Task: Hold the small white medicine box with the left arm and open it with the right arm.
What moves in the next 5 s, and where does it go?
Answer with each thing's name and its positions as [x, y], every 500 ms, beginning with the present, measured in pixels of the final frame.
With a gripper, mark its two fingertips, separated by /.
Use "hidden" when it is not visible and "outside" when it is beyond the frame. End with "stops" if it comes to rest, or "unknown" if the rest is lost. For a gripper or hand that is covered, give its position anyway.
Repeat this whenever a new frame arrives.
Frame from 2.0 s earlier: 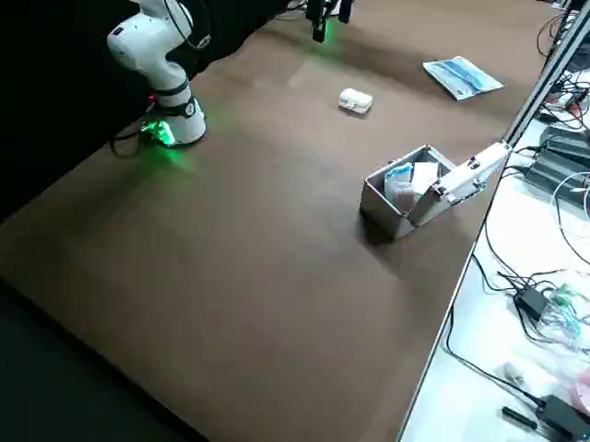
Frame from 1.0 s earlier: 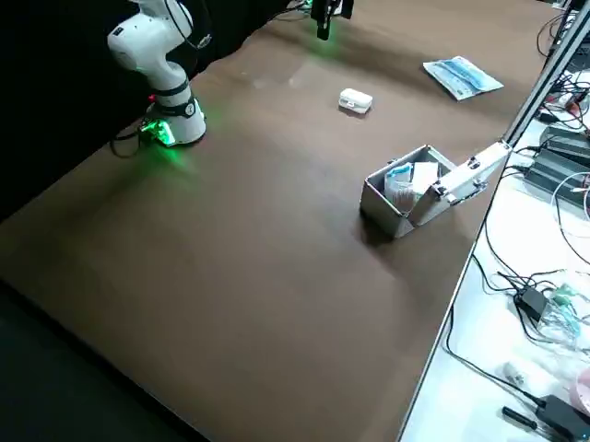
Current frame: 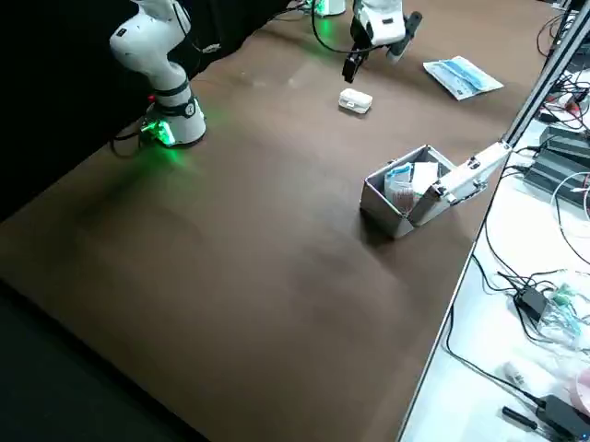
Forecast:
left gripper: [348, 82]/[349, 80] [349, 90]/[351, 88] [352, 98]/[354, 96] [357, 104]/[360, 102] [355, 106]/[360, 101] [353, 107]/[361, 100] stops
right gripper: outside outside outside outside outside outside [431, 17]/[450, 33] [418, 31]/[435, 45] [405, 45]/[422, 59] [394, 61]/[410, 76] [383, 75]/[400, 90]

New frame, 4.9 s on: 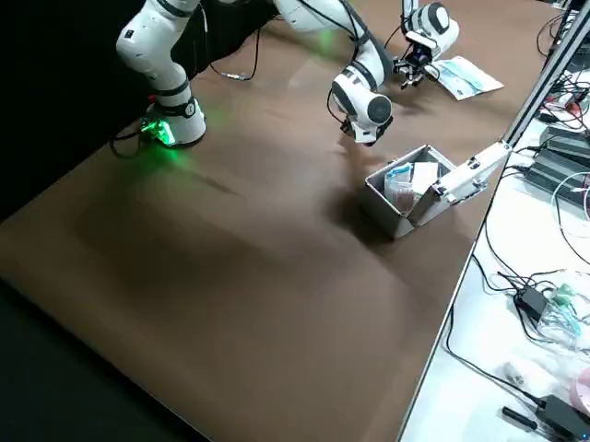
left gripper: [350, 110]/[360, 97] [351, 109]/[360, 97] [351, 108]/[359, 97] [351, 108]/[359, 97] [351, 108]/[359, 97] [351, 107]/[359, 96] [351, 107]/[360, 96] [351, 107]/[361, 95] [351, 106]/[361, 94] [351, 104]/[360, 94] [351, 97]/[359, 90]
right gripper: [385, 73]/[402, 88] [378, 81]/[393, 96] [370, 90]/[385, 103] [368, 93]/[379, 103] [366, 94]/[375, 102] [365, 95]/[372, 102] [365, 94]/[371, 101] stops

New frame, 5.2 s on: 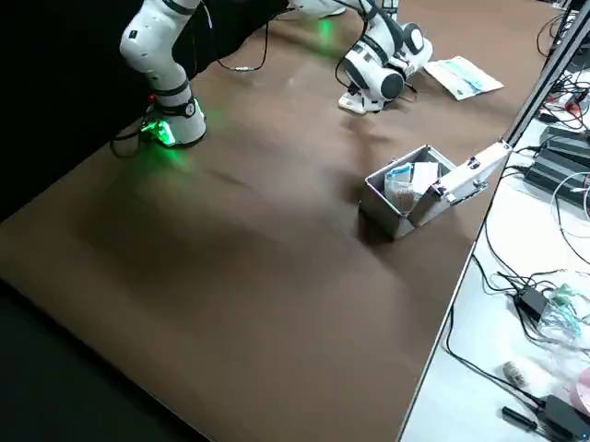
left gripper: [351, 94]/[359, 88] [351, 91]/[358, 87] [352, 90]/[358, 87] [352, 90]/[358, 87] [354, 92]/[358, 89] [355, 93]/[359, 90] [356, 95]/[360, 92] [356, 96]/[360, 93] [361, 94]/[364, 92] [370, 91]/[373, 89] [376, 83]/[379, 82]
right gripper: [363, 90]/[372, 99] [363, 91]/[374, 106] [363, 93]/[377, 110] [366, 94]/[381, 110] [388, 76]/[406, 92] [411, 59]/[430, 74] [432, 42]/[452, 57] [446, 29]/[464, 45] [455, 20]/[469, 36] [460, 17]/[469, 32] [463, 13]/[469, 25]

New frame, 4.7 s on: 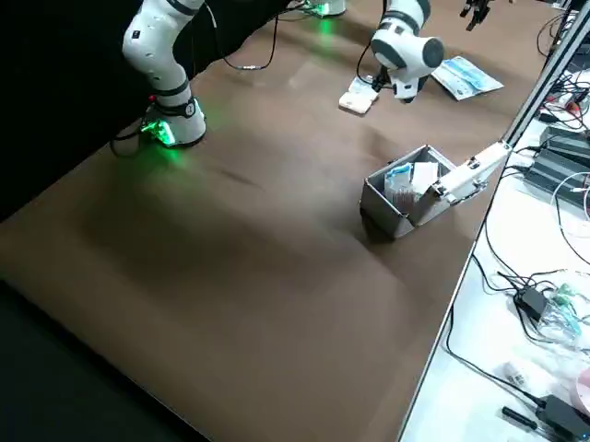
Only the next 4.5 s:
left gripper: [374, 89]/[377, 87] [377, 78]/[380, 76] [380, 66]/[383, 65] [373, 58]/[376, 58] [360, 54]/[364, 54] [350, 51]/[354, 50] [340, 49]/[344, 47] [332, 48]/[336, 46] [325, 49]/[329, 46] [319, 50]/[322, 46]
right gripper: [462, 16]/[468, 29] [464, 10]/[470, 21] [466, 5]/[472, 13] outside outside outside outside outside outside outside

